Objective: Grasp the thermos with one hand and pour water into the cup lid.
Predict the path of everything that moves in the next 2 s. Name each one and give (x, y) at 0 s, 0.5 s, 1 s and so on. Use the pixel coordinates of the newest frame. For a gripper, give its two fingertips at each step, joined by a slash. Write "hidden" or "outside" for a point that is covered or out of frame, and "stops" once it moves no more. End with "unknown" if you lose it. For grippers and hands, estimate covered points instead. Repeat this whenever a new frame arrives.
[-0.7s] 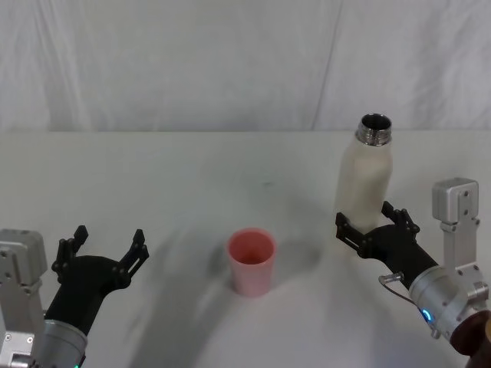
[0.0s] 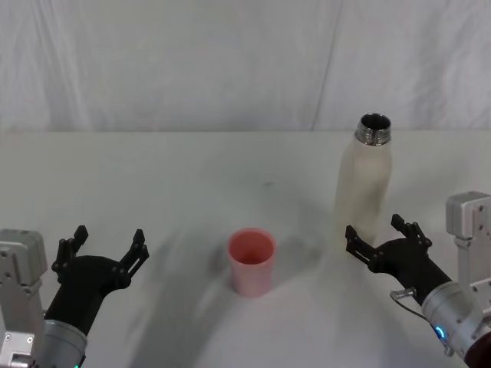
robot's right gripper: (348, 225)/(392, 216) (362, 225)/(408, 217) (366, 214)/(414, 206) (366, 215)/(416, 207) (353, 215)/(404, 203)

